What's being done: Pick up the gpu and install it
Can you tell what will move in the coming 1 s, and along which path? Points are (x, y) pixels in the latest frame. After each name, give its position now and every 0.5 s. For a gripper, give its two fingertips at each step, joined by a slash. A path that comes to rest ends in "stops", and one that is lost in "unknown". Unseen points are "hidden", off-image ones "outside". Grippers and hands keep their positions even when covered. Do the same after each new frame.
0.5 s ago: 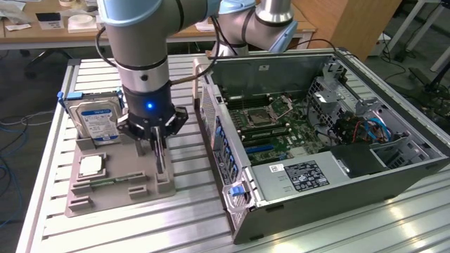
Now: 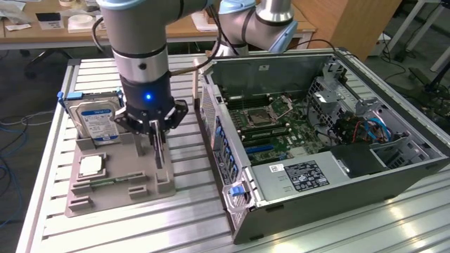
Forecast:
slim graphics card: (156, 140) (155, 133) (153, 126)
gripper: (161, 139)/(152, 140) (160, 133)/(151, 134) (159, 126)/(150, 128)

